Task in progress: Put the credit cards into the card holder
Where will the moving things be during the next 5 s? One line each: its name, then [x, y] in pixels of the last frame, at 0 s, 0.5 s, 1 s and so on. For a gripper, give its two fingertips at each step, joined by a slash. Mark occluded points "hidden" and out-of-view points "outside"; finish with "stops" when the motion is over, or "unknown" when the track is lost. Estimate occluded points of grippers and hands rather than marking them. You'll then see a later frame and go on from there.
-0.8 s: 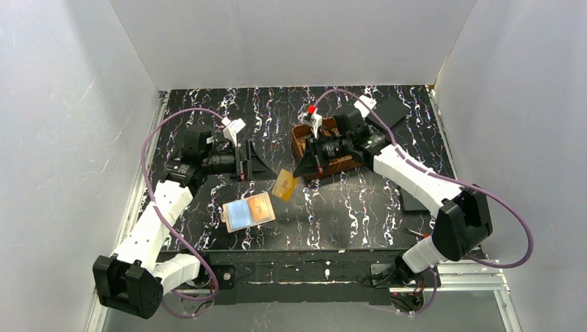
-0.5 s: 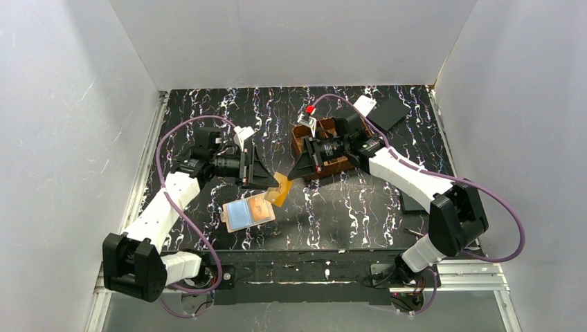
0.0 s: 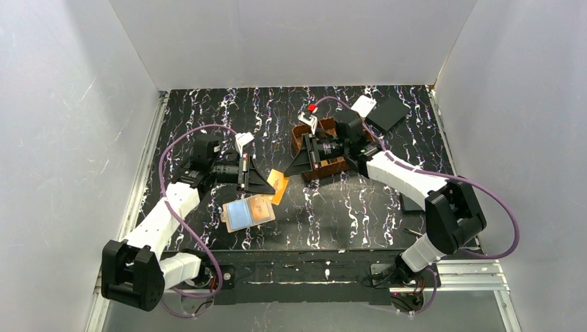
orange credit card: [277, 186] [269, 170] [265, 191] [261, 211] [259, 210] [256, 209] [253, 208] [251, 207] [254, 204] [256, 198] [256, 197]
robot's left gripper: [275, 191]/[275, 190] [273, 178]/[273, 178] [269, 176]/[270, 175] [234, 201]/[236, 199] [239, 212]/[239, 211] [238, 217]/[238, 217] [238, 217]/[239, 217] [238, 217]/[238, 217] [234, 216]/[235, 215] stops
robot's right gripper: [284, 173]/[284, 173] [278, 169]/[278, 172] [270, 172]/[270, 172] [263, 192]/[263, 192] [262, 215]/[262, 215] [259, 215]/[259, 215] [256, 212]/[256, 212] [251, 208]/[251, 208] [253, 205]/[253, 205] [255, 199]/[255, 199] [256, 195]/[256, 195]

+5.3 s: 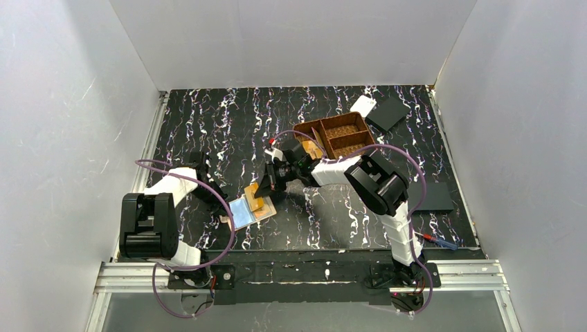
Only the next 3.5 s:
orange credit card: [255, 196] [254, 201] [252, 205] [251, 208] stops
robot's right gripper: [255, 196]/[255, 196] [254, 202]/[254, 202] [254, 204]/[254, 204] [252, 208]/[252, 208] [249, 209]/[249, 209] [247, 210]/[247, 210] [246, 210]/[248, 210] [249, 211]/[253, 211]

